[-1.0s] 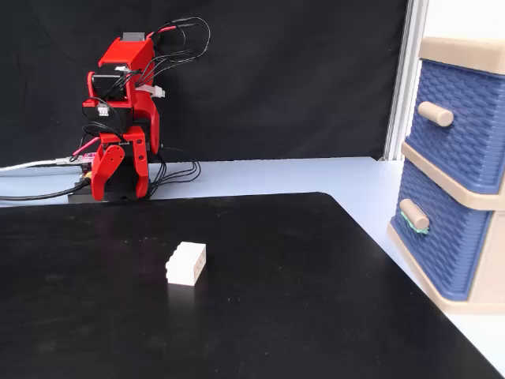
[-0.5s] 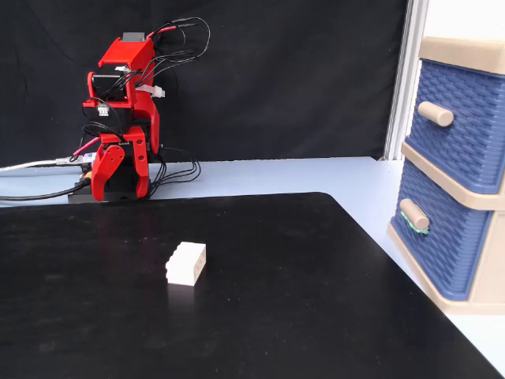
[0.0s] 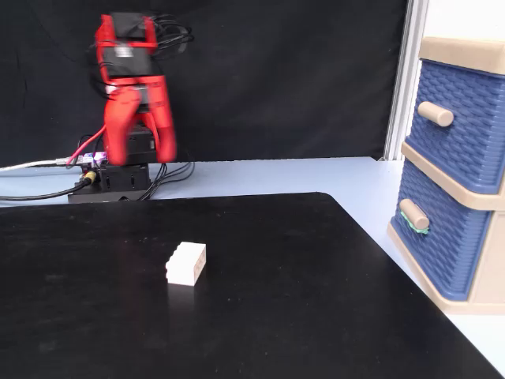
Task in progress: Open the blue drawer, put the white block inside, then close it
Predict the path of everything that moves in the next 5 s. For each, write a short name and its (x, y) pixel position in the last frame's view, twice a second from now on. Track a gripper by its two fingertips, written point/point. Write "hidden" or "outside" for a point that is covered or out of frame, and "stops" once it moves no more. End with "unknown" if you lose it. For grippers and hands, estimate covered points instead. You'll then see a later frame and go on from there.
white block: (186, 264) (186, 264) (186, 264) (186, 264) (186, 264) (186, 264) (186, 264) (186, 264) (186, 264) (185, 264) (222, 229)
blue drawer with green-trimmed handle: (442, 229) (442, 229) (442, 229) (442, 229) (442, 229) (426, 225) (412, 222) (407, 222) stops
red gripper: (118, 163)/(166, 160) (260, 216)/(282, 175) (326, 222)/(346, 181) (383, 228)/(399, 188) (403, 231)/(416, 202) (376, 227)/(389, 206) (291, 222)/(316, 209) (189, 219)/(231, 216) (157, 251)/(206, 252) (162, 275)/(211, 275) (205, 242)/(241, 235)

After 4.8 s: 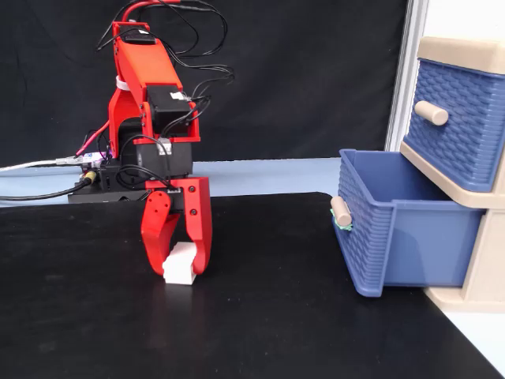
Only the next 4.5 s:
white block: (180, 264) (286, 178) (372, 113) hidden hidden hidden hidden hidden hidden hidden
blue drawer with green-trimmed handle: (405, 222) (405, 222) (405, 222) (405, 222) (405, 222) (410, 223) (435, 227) (440, 228) stops
red gripper: (161, 274)/(198, 272) (270, 193)/(305, 179) (358, 132)/(391, 108) (300, 162)/(343, 149) (262, 189)/(313, 184) (308, 205)/(356, 196) (358, 224)/(407, 205) (297, 205)/(351, 192) (127, 174)/(176, 174) (103, 190)/(146, 189)

